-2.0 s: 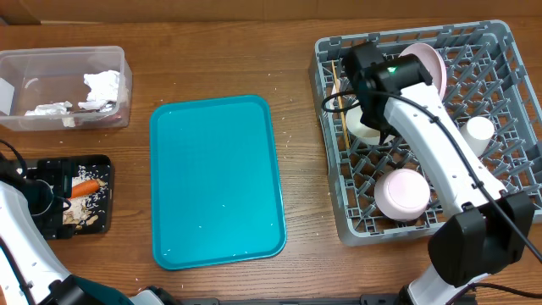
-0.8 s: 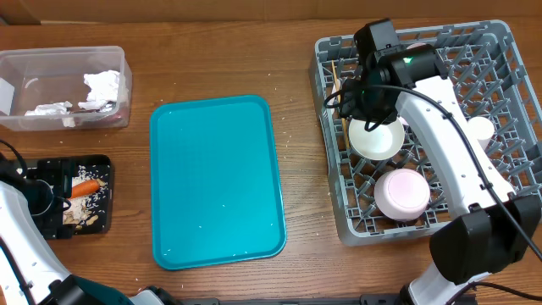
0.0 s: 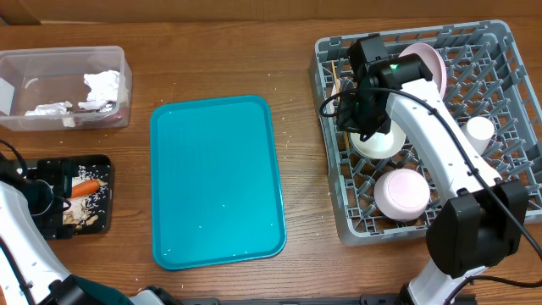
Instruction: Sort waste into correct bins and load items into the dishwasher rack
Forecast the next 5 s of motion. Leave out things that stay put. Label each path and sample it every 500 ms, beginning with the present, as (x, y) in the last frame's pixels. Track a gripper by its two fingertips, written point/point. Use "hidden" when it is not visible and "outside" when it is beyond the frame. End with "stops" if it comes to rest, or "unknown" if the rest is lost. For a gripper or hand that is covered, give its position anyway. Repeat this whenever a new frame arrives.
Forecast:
white bowl: (378, 134) (371, 129) (367, 102) (343, 114) (352, 117) (357, 128) (367, 149) (369, 153) hidden (369, 153) (369, 153)
robot's right gripper: (351, 129)/(354, 129) (349, 120)/(349, 120) (365, 89)/(365, 89) (354, 105)/(354, 105) (364, 108)/(364, 108) (370, 118)/(370, 119) (413, 115)/(428, 125) (411, 113)/(428, 121) (340, 161)/(364, 163) (302, 189)/(353, 189) (303, 191)/(355, 191)

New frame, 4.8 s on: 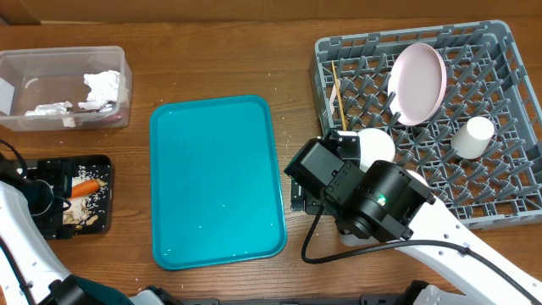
robot's left gripper: (75, 224)/(77, 177) (75, 224)/(77, 177) (75, 224)/(77, 177) (75, 224)/(77, 177) (75, 224)/(77, 177) (75, 224)/(77, 177) (75, 224)/(77, 177) (75, 224)/(77, 177) (75, 224)/(77, 177) (74, 233)/(79, 186) (109, 194)/(129, 153)
robot's right gripper: (303, 190)/(354, 190) (279, 169)/(328, 161) (309, 132)/(349, 124) (345, 174)/(379, 163) (372, 175)/(409, 169) (393, 172)/(432, 171) (396, 172)/(438, 170) stops

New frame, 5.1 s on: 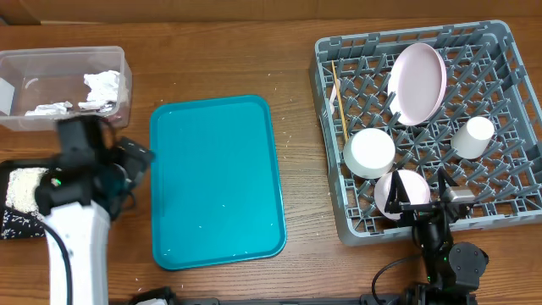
robot's left gripper: (117, 196)/(142, 156) (118, 201)/(161, 174) (135, 199)/(178, 181) (158, 174)/(203, 181) (158, 172)/(204, 182) (148, 178)/(194, 182) (141, 180)/(187, 180) stops

